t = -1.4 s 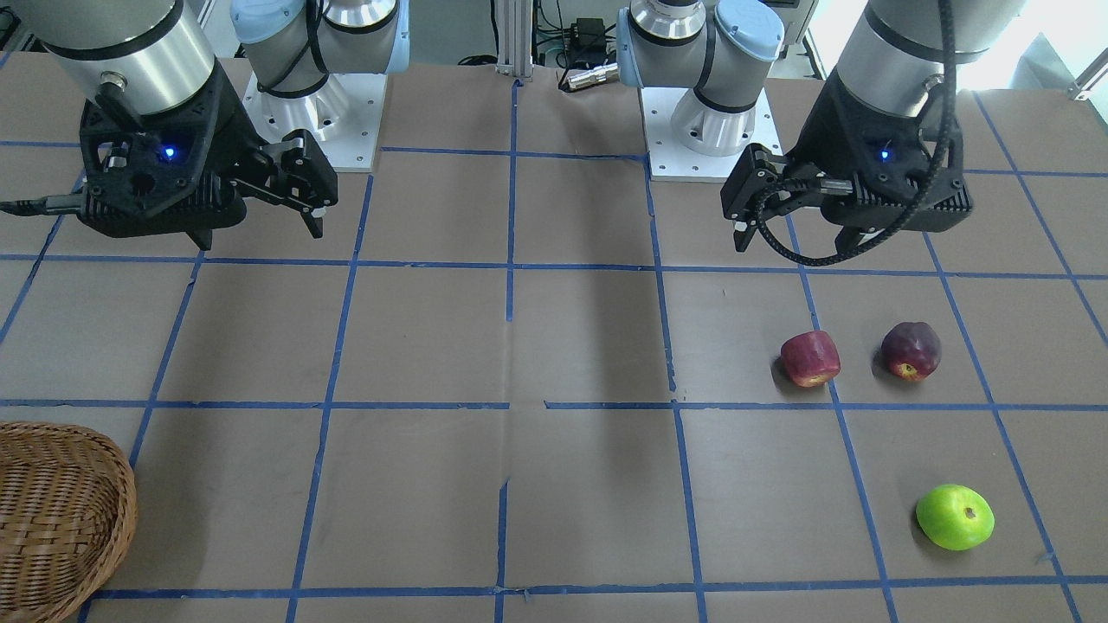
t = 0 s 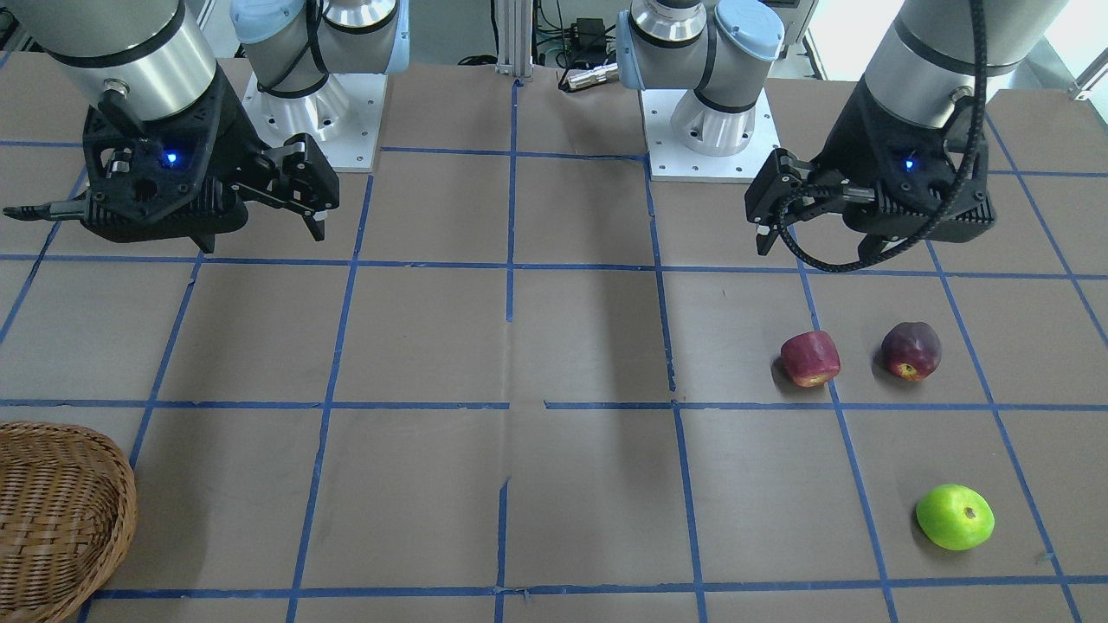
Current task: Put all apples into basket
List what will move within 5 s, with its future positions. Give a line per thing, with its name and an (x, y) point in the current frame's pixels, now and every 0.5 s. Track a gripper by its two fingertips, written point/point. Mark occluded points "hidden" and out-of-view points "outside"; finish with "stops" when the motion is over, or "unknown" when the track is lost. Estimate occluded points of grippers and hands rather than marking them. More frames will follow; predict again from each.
red apple: (809, 358) (809, 358) (809, 358) (809, 358) (809, 358) (809, 358) (809, 358) (753, 357) (667, 356) (583, 355) (537, 367)
robot's left gripper: (855, 259)/(762, 249) (854, 262)/(762, 252) (859, 252)/(767, 244) (857, 281)/(771, 273) (870, 335)/(801, 329) (859, 353)/(799, 352) (841, 357)/(784, 356) (831, 358)/(783, 358) (758, 352)/(710, 353) (600, 342)/(549, 346) (519, 346)/(471, 355)

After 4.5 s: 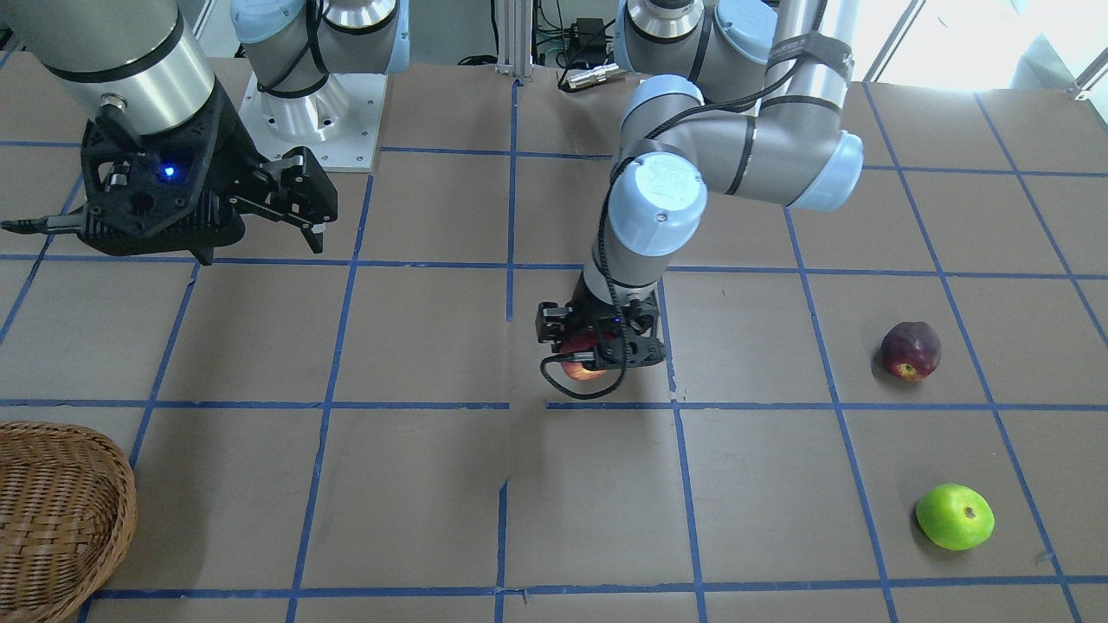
red apple: (585, 355) (540, 366) (494, 378) (454, 387) (461, 386) (468, 384) (454, 388) (372, 415) (290, 442) hidden hidden
robot's left gripper: (607, 341)/(556, 346) (520, 345)/(472, 354) (504, 360)/(456, 370) (518, 365)/(459, 377) (628, 398)/(568, 406) (816, 402)/(751, 403) (964, 380)/(895, 376) (981, 360)/(919, 351) (960, 366)/(903, 347) (941, 361)/(887, 341) (933, 361)/(881, 344)
robot's right gripper: (316, 246)/(215, 257) (315, 248)/(214, 259) (317, 255)/(218, 266) (346, 283)/(257, 288) (418, 328)/(341, 342) (482, 348)/(417, 367) (497, 361)/(439, 383) (494, 383)/(445, 402) (386, 418)/(326, 431) (147, 486)/(74, 500) (13, 501)/outside

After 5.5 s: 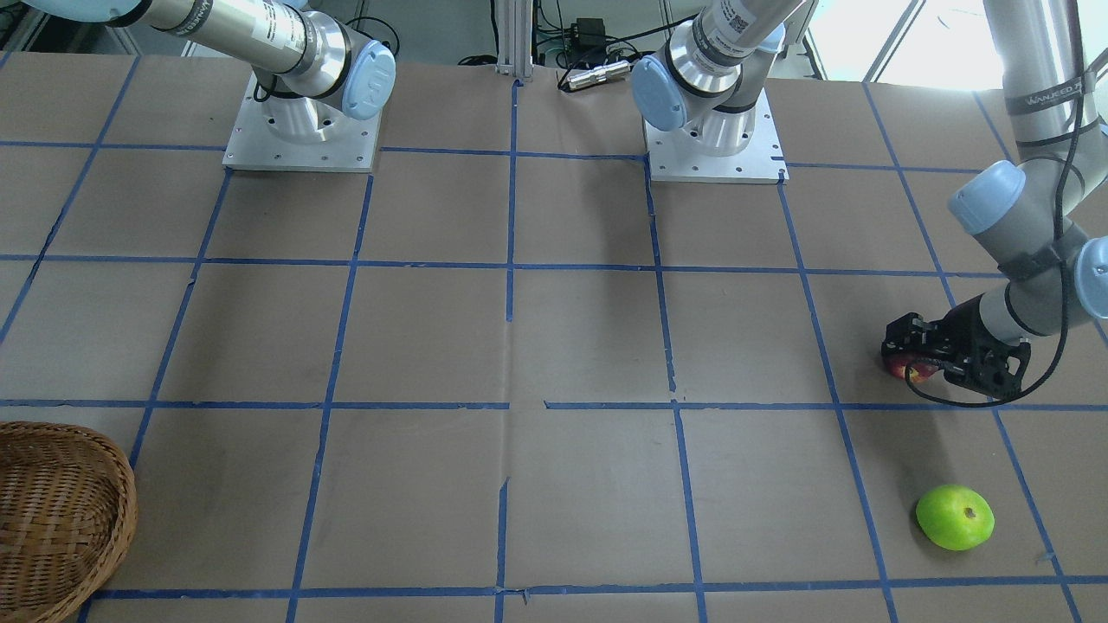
dark purple apple: (911, 351) (914, 356) (897, 361) (826, 366) (756, 370) (640, 363) (553, 365) (494, 374) (480, 373) (483, 370) (490, 369)
robot's left gripper: (930, 366)/(883, 350) (933, 373)/(885, 358) (934, 373)/(888, 358) (931, 368)/(876, 360) (794, 373)/(733, 367) (662, 357)/(605, 356) (551, 362)/(498, 363) (513, 357)/(455, 354) (595, 371)/(530, 369) (791, 402)/(726, 400) (956, 443)/(886, 441)
robot's right gripper: outside outside (64, 459)/outside (243, 414)/(157, 430) (341, 361)/(246, 369) (339, 293)/(241, 298) (339, 301)/(244, 306) (345, 311)/(253, 316) (349, 315)/(258, 319) (448, 313)/(370, 314) (490, 346)/(425, 337)

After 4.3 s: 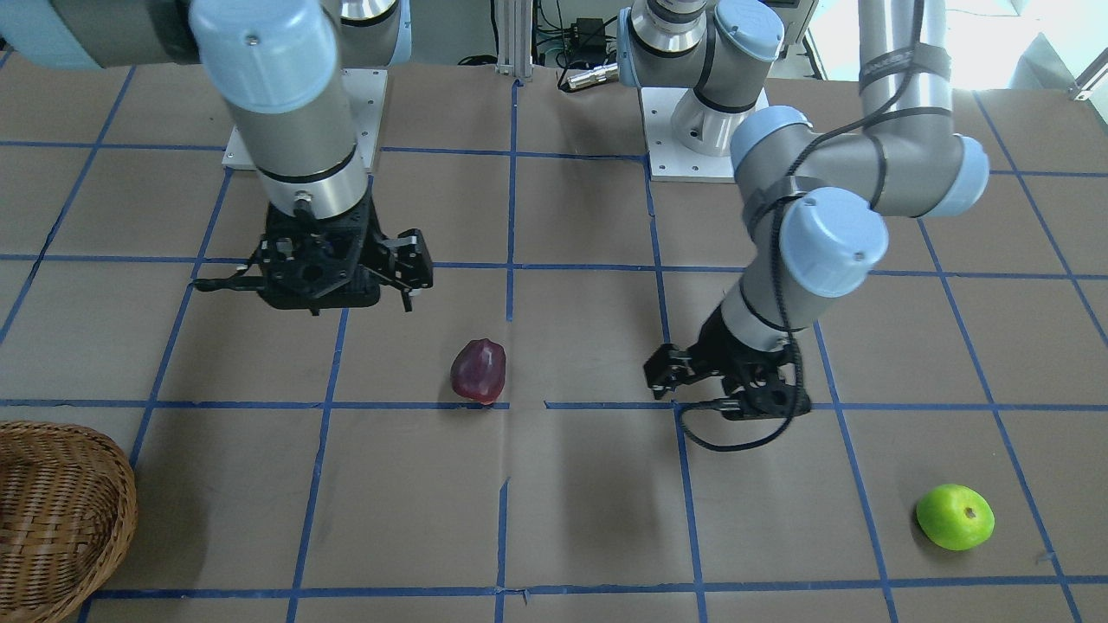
dark purple apple: (480, 370) (489, 369) (490, 369) (490, 369) (489, 369) (486, 370) (383, 402) (187, 465) (30, 515) (27, 518) (24, 521)
green apple: (954, 517) (954, 517) (954, 517) (954, 517) (947, 507) (933, 487) (837, 454) (665, 409) (523, 374) (500, 374) (477, 374)
robot's left gripper: (722, 390)/(658, 393) (906, 425)/(840, 422) (1004, 489)/(931, 489) (1000, 507)/(935, 508) (983, 512)/(926, 514) (980, 493)/(927, 495) (878, 444)/(824, 449) (712, 398)/(658, 408) (534, 354)/(479, 366) (488, 339)/(437, 352) (520, 367)/(454, 373)
robot's right gripper: (407, 307)/(323, 310) (486, 340)/(418, 333) (498, 351)/(435, 343) (516, 364)/(453, 360) (515, 371)/(455, 368) (514, 373)/(456, 371) (478, 396)/(425, 395) (245, 480)/(174, 483) (51, 513)/outside (13, 511)/outside (75, 486)/outside

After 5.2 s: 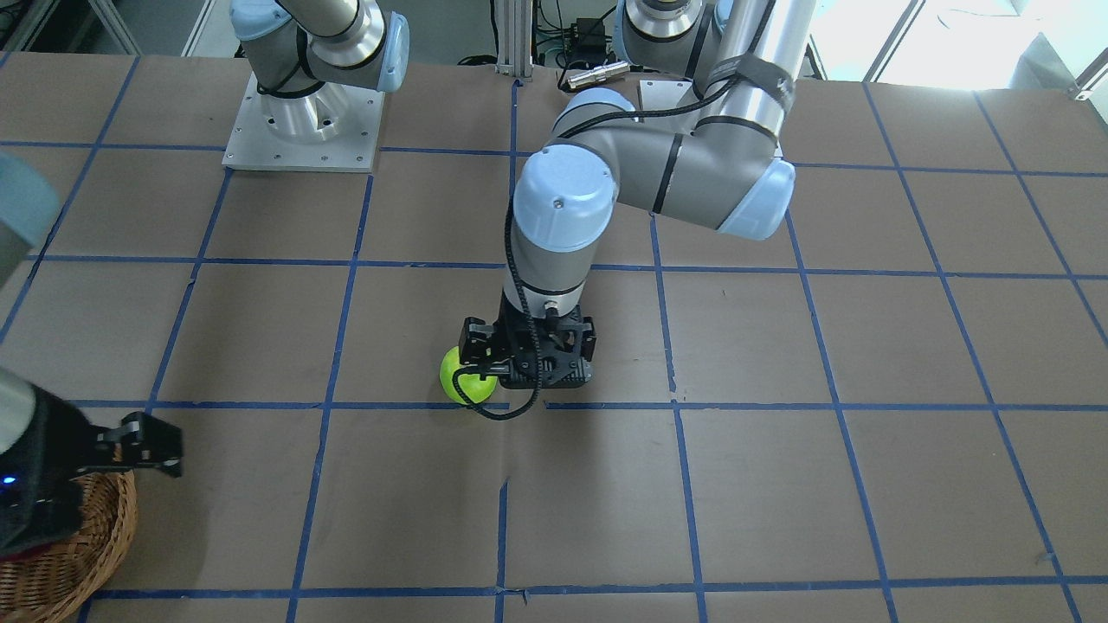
green apple: (467, 374) (467, 374) (468, 374) (471, 375) (443, 390) (324, 447) (205, 504) (144, 528) (87, 551) (33, 573) (33, 573)
robot's left gripper: (561, 372)/(491, 374) (734, 332)/(657, 323) (824, 248)/(739, 238) (831, 225)/(746, 216) (844, 221)/(758, 213) (841, 226)/(755, 219) (824, 235)/(741, 229) (813, 236)/(731, 228) (818, 237)/(735, 229) (816, 239)/(734, 231) (821, 247)/(739, 239)
robot's right gripper: (181, 469)/(90, 496) (453, 411)/(376, 409) (491, 382)/(423, 376) (495, 381)/(431, 377) (504, 380)/(444, 378) (475, 401)/(418, 402) (269, 489)/(195, 499) (81, 531)/(0, 552) (79, 511)/outside (50, 442)/outside (167, 312)/(68, 324)

